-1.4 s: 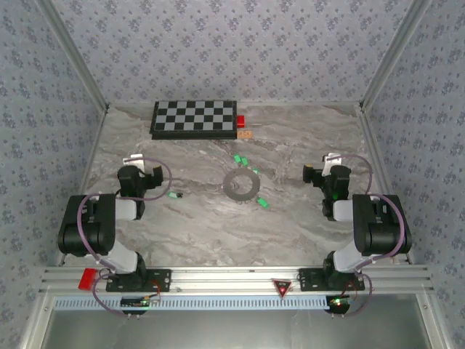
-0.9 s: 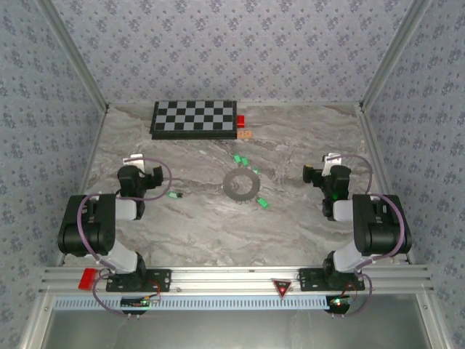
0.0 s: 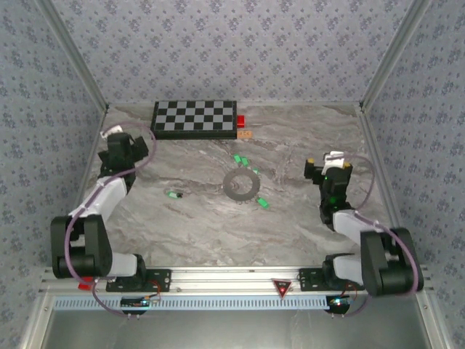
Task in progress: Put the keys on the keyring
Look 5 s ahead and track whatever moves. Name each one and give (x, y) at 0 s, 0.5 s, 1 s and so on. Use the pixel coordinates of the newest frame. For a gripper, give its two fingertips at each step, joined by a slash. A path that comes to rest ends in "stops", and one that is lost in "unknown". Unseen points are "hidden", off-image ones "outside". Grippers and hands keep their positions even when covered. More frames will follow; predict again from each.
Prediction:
metal keyring disc with green tags: (242, 184) (242, 184) (242, 184) (242, 184) (242, 184) (242, 184) (242, 184) (242, 184) hidden hidden (226, 183)
robot's left gripper: (110, 153)/(135, 142) (119, 173)/(138, 155) (161, 179)/(185, 173) (203, 185)/(222, 190) (235, 187)/(243, 191) (246, 194)/(251, 198) (247, 198)/(252, 202) (248, 199)/(248, 199) (245, 185)/(246, 185) (228, 173)/(228, 173) (221, 174)/(221, 175)
robot's right gripper: (314, 160)/(341, 163) (325, 148)/(345, 161) (277, 159)/(299, 162) (266, 172)/(290, 172) (293, 174)/(315, 182) (292, 173)/(314, 182) (292, 173)/(313, 182) (291, 173)/(313, 181) (279, 172)/(300, 176) (262, 175)/(279, 173) (246, 170)/(252, 168)

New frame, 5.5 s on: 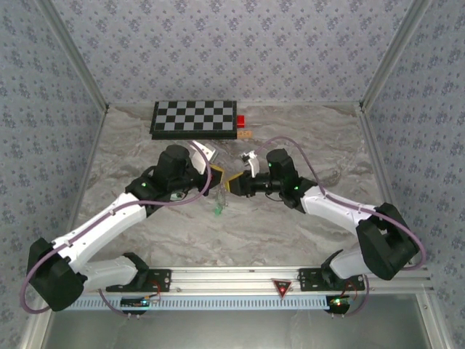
robot's left gripper: (222, 171)/(222, 172) (221, 166)/(221, 167) (222, 167)/(222, 167) (223, 168)/(223, 168) (223, 168)/(223, 168) (223, 168)/(223, 168) (223, 167)/(224, 168) (210, 161)/(216, 163) (213, 167)/(218, 169) (222, 169)/(227, 170) (227, 171)/(229, 172)
robot's right gripper: (226, 184)/(229, 181) (230, 179)/(237, 173) (223, 185)/(230, 177) (222, 182)/(230, 175) (227, 173)/(235, 168) (223, 179)/(227, 175) (226, 177)/(226, 177) (229, 177)/(229, 177) stops

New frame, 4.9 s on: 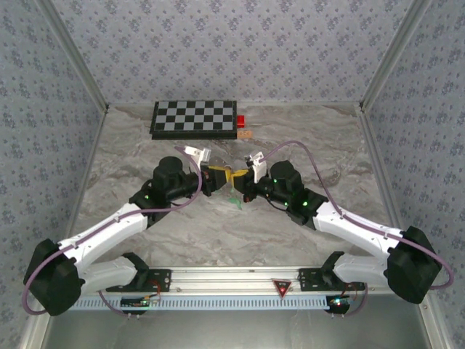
metal keyring disc with green tags: (226, 177) (225, 177) (222, 173) (225, 173) (228, 169) (231, 165) (232, 163) (232, 163) (232, 164) (230, 167) (229, 172)
robot's left gripper: (226, 170)/(229, 172) (227, 171)/(227, 171) (225, 168)/(226, 169) (230, 164)/(231, 164) (234, 162)/(235, 162) (230, 153)/(230, 154) (230, 153)/(230, 153) (231, 155)/(231, 155) (230, 155)/(230, 155) (220, 155)/(224, 157) (222, 162)/(226, 166)
robot's right gripper: (232, 176)/(232, 175) (231, 175)/(232, 175) (241, 171)/(245, 168) (257, 160)/(260, 157) (244, 157)/(245, 155) (240, 156)/(241, 155) (239, 155)/(240, 153) (235, 152)/(236, 151) (233, 152)/(233, 152) (238, 161)/(238, 161) (237, 164)/(237, 164)

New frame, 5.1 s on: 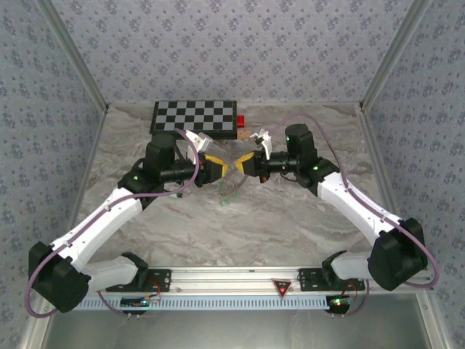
robot's left gripper: (222, 163)/(227, 167) (226, 167)/(230, 170) (228, 168)/(231, 171) (232, 169)/(232, 170) (233, 168)/(233, 168) (234, 165)/(234, 165) (234, 158)/(235, 159) stops
robot's right gripper: (237, 164)/(237, 164) (236, 167)/(236, 167) (235, 168)/(235, 168) (236, 168)/(236, 168) (237, 165)/(238, 163) (244, 160)/(246, 158) (237, 159)/(239, 156) (243, 159)/(245, 157) (242, 160)/(244, 157) stops

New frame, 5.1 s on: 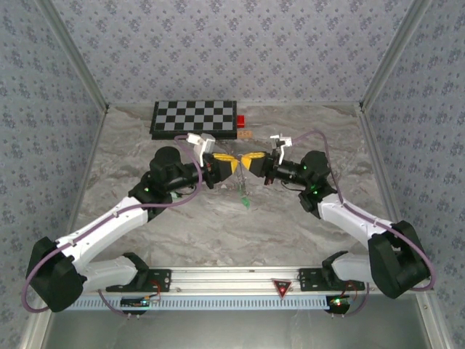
robot's left gripper: (233, 158)/(236, 161) (223, 158)/(227, 161) (225, 161)/(229, 164) (231, 161)/(234, 164) (232, 162)/(235, 164) (234, 162)/(236, 164) (235, 164)/(235, 164) (236, 162)/(236, 162) (236, 157)/(236, 157) (236, 153)/(236, 153) (236, 146)/(236, 146)
robot's right gripper: (243, 158)/(243, 158) (244, 164)/(244, 164) (240, 167)/(240, 167) (240, 164)/(240, 164) (239, 164)/(239, 164) (239, 165)/(239, 165) (238, 165)/(240, 162) (248, 156)/(249, 154) (244, 154)/(244, 152) (241, 153)/(240, 151) (243, 149)/(242, 147)

